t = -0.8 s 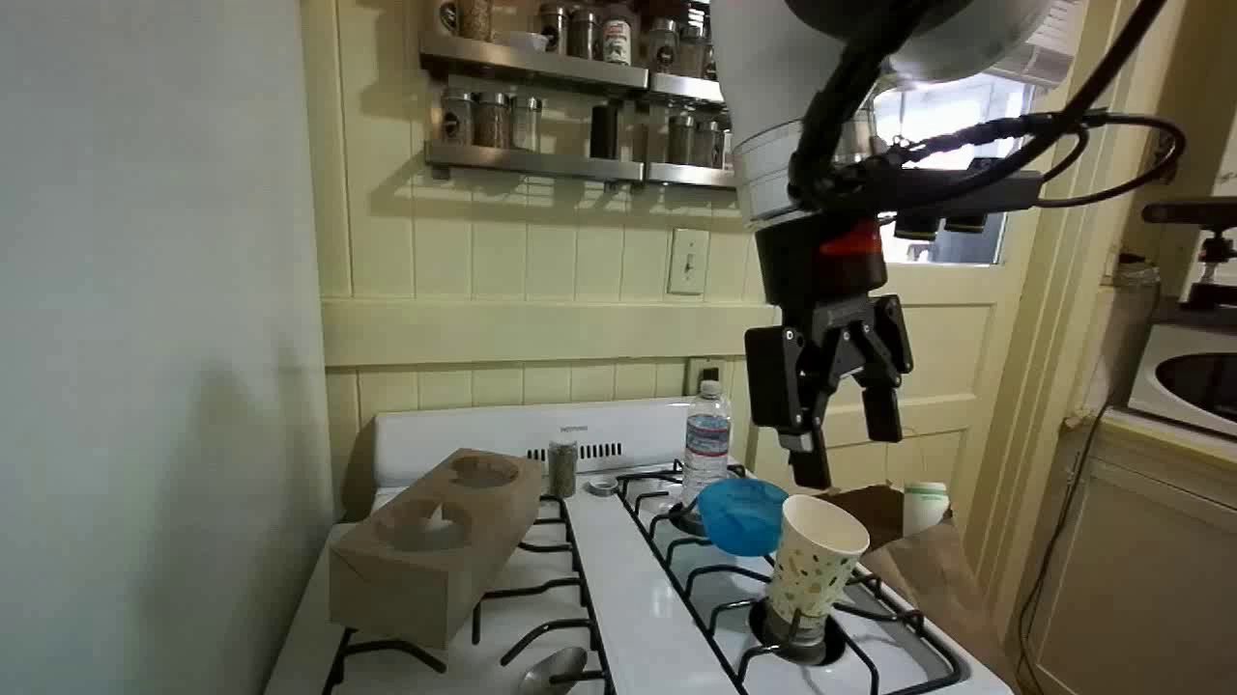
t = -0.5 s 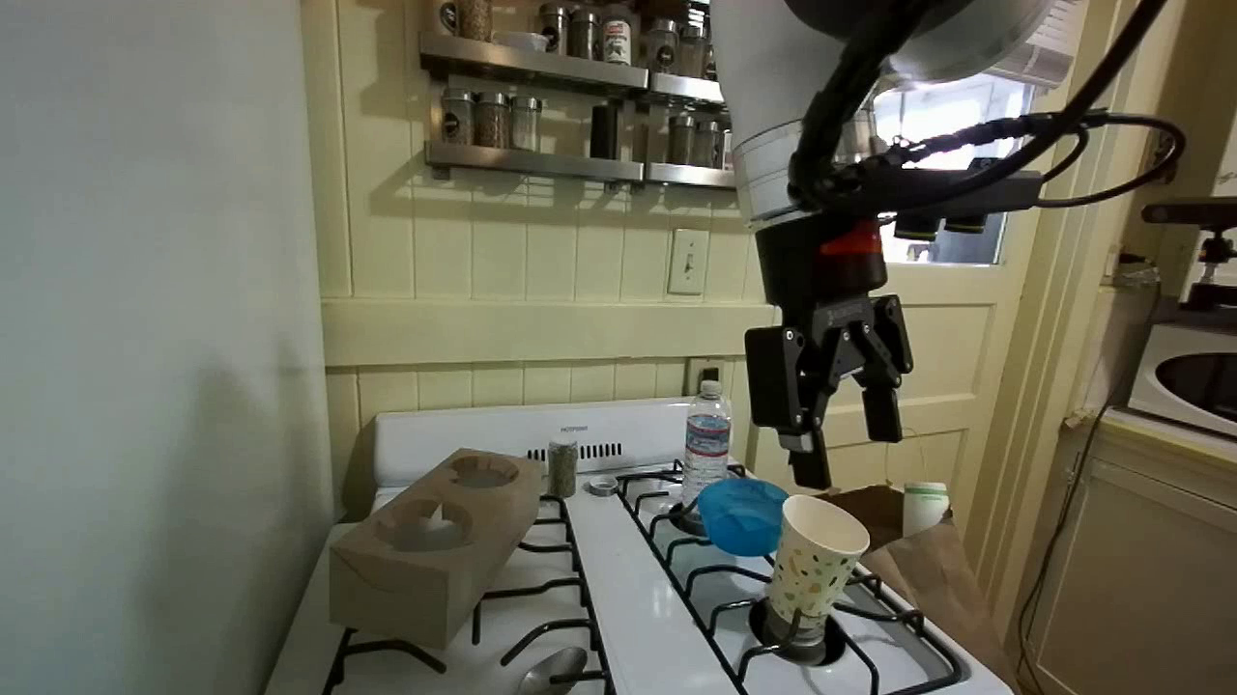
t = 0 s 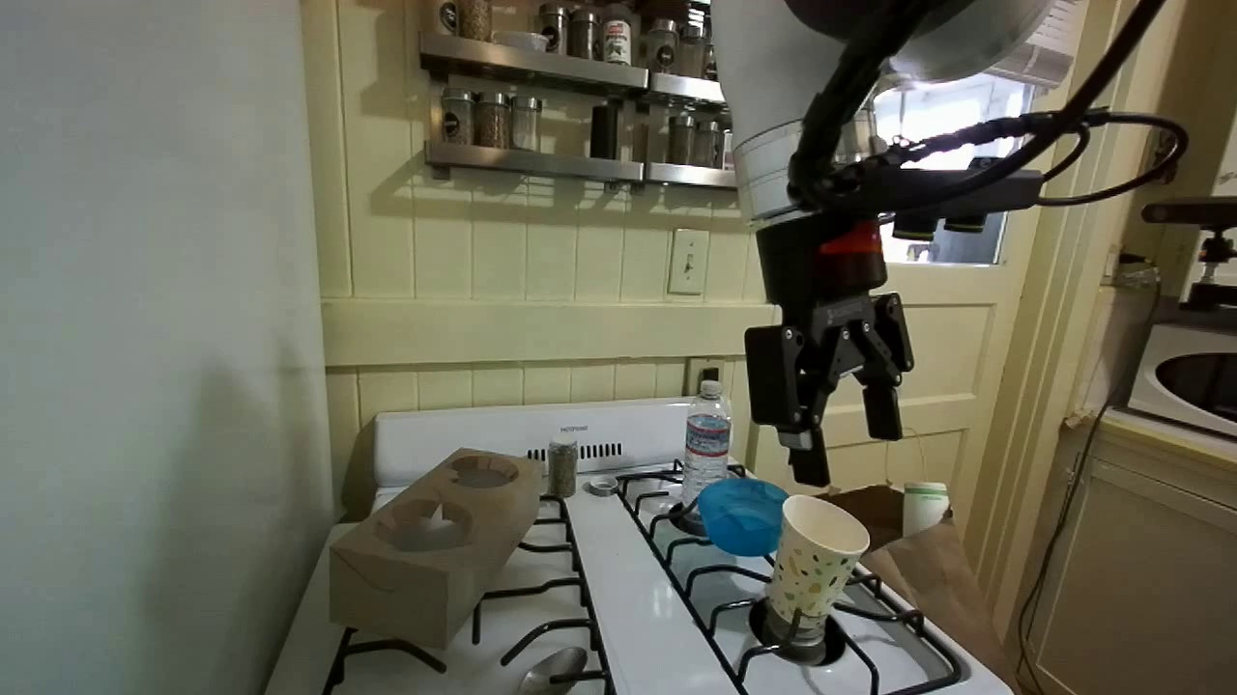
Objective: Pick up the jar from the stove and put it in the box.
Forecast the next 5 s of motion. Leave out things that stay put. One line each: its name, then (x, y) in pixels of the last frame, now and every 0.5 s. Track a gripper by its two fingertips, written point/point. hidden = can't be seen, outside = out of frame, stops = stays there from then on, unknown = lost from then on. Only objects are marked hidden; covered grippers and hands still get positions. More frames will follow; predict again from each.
small glass spice jar: (562, 465) (562, 465) (562, 465) (562, 465) (562, 465) (562, 465) (562, 465) (562, 465) (562, 465) (558, 462) (552, 409)
gripper: (884, 437)/(818, 479) (793, 376)/(712, 390) (709, 358)/(633, 348) (703, 354)/(628, 344) (641, 348)/(578, 334) (622, 363)/(561, 353) (605, 383)/(547, 372) (584, 431)/(527, 428) (587, 450)/(531, 452) (575, 457)/(541, 459) (567, 414)/(538, 415)

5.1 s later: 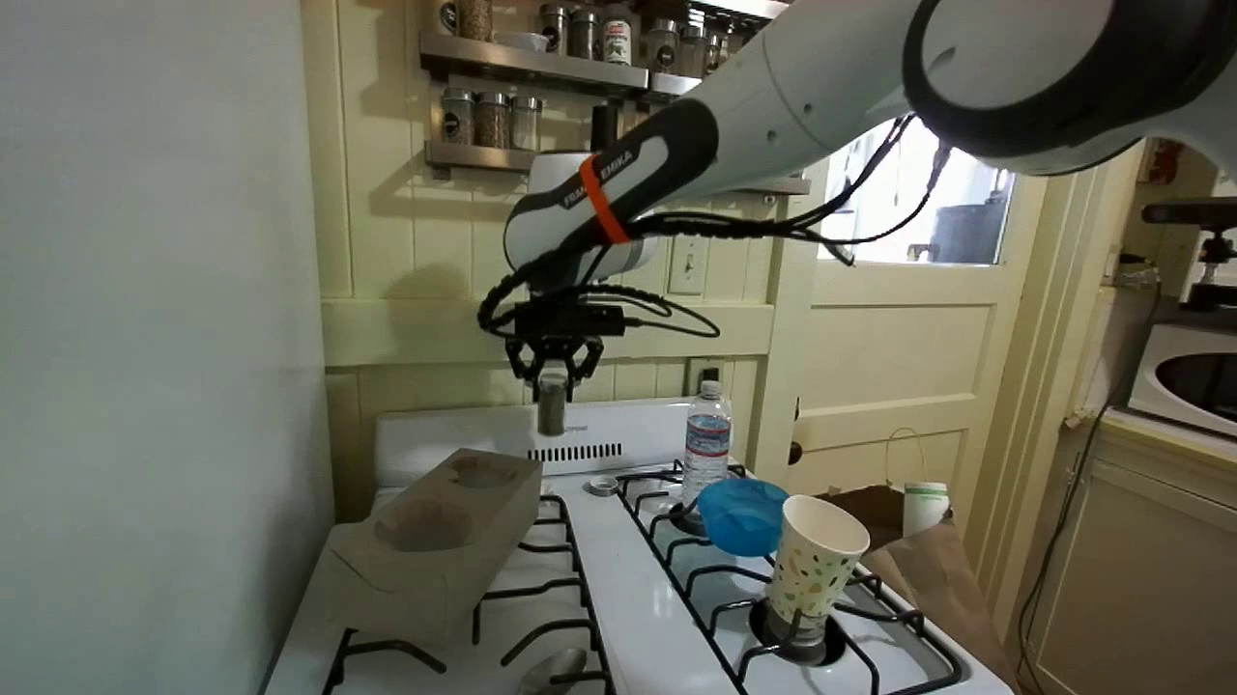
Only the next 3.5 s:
small glass spice jar: (551, 402) (521, 361) (485, 390) (483, 418) (486, 443) (491, 462) (487, 474) (483, 486)
gripper: (567, 400)/(538, 400) (537, 353)/(504, 351) (505, 383)/(467, 378) (498, 414)/(459, 414) (505, 433)/(467, 436) (509, 454)/(470, 458) (502, 458)/(463, 462) (505, 455)/(454, 460)

